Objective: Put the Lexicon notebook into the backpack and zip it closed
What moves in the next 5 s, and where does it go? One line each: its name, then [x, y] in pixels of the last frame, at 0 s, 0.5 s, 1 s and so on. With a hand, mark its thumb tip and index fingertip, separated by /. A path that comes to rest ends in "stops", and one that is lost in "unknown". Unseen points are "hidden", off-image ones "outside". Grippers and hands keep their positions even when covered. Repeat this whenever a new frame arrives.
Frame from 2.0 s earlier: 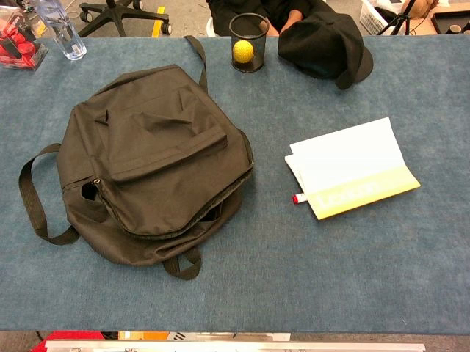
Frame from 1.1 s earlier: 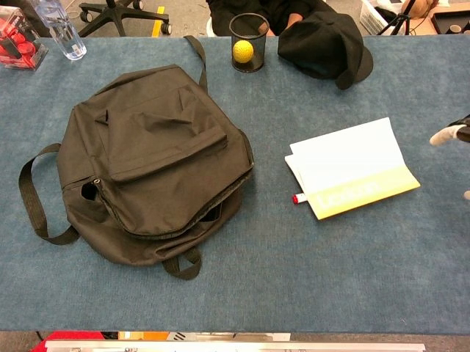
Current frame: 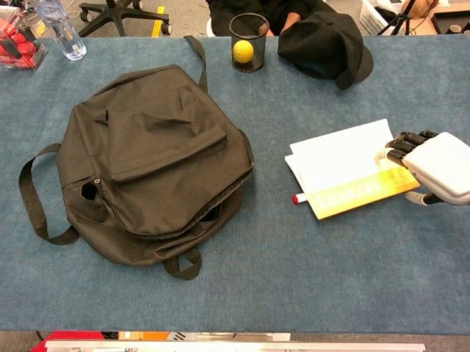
white and yellow Lexicon notebook: [352, 168] [344, 163] [332, 153] [335, 142] [353, 120] [386, 77] [417, 35] [423, 36] [431, 34] [436, 32] [440, 29]
red whiteboard marker: [329, 191] [328, 188] [326, 184] stops
left robot hand: outside outside outside outside outside [13, 173]/[54, 122] [69, 208]/[124, 154] [101, 231]/[159, 180] [131, 244]/[184, 192] [153, 231]/[197, 172] [172, 213]/[206, 154]
right robot hand: [406, 194]/[377, 161] [389, 183]/[369, 161] [380, 151]/[368, 141] [382, 126]/[373, 117] [402, 95]/[393, 81] [438, 54]/[430, 40] outside outside outside outside outside

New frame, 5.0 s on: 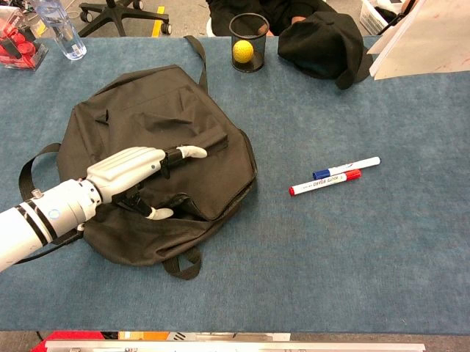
white and yellow Lexicon notebook: [440, 29] [442, 26] [446, 23] [431, 36] [398, 76] [361, 101] [331, 124] [297, 165] [288, 194] [268, 195] [255, 179]
black backpack: [154, 166] [154, 166] [154, 166] [152, 165] [151, 166] [150, 166] [150, 166] [149, 165] [148, 165] [148, 167] [157, 176]
left robot hand: [172, 213]/[206, 154] [183, 208]/[192, 191] [184, 202]/[186, 191] [172, 160]/[166, 147] [147, 124]/[133, 107] [139, 113]/[123, 96] [137, 105]/[121, 87] [137, 98]/[120, 81] [134, 95]/[115, 78] [138, 103]/[119, 85] [163, 111]/[143, 94]
right robot hand: outside outside outside outside [464, 48]/[451, 32] [424, 73]/[413, 55] [384, 106]/[374, 87] [347, 149]/[336, 130] [335, 175]/[325, 158] [315, 180]/[308, 165] [301, 172]/[296, 159]

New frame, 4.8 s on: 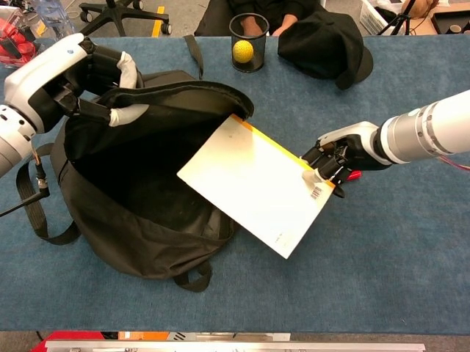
white and yellow Lexicon notebook: [257, 183] [251, 173] [229, 170] [221, 156] [215, 150] [210, 148] [207, 149] [208, 153] [212, 157] [217, 158] [223, 157]
black backpack: [151, 172] [165, 181] [172, 184] [176, 181] [179, 178] [181, 177] [181, 177] [181, 178] stops
left robot hand: [147, 107]/[128, 89] [186, 118]/[167, 100] [197, 113]/[178, 95] [194, 112]/[175, 94] [197, 113]/[178, 94] [201, 116]/[182, 98] [205, 121]/[186, 103] [206, 125]/[188, 107] [204, 126]/[186, 109] [202, 129]/[184, 111] [200, 133]/[183, 115]
right robot hand: [304, 175]/[299, 161] [297, 169]/[293, 156] [272, 171]/[270, 159] [261, 158]/[260, 147] [253, 153]/[253, 143] [248, 153]/[248, 142] [245, 153]/[245, 142] [244, 155]/[246, 139] [249, 164]/[251, 137] [267, 172]/[259, 135] [291, 169]/[268, 131]

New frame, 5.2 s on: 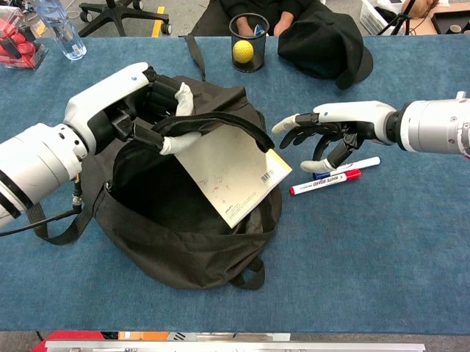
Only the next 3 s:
black backpack: [181, 182] [182, 183] [188, 188] stops
left robot hand: [200, 135]/[183, 117] [209, 183]/[234, 149] [225, 167]/[243, 100] [213, 176]/[232, 95] [136, 158]/[158, 83] [81, 141]/[100, 78] outside
right robot hand: [302, 166]/[273, 131] [369, 114]/[340, 73] [399, 98]/[372, 54] [419, 91]/[392, 47] [449, 88]/[422, 52] outside outside

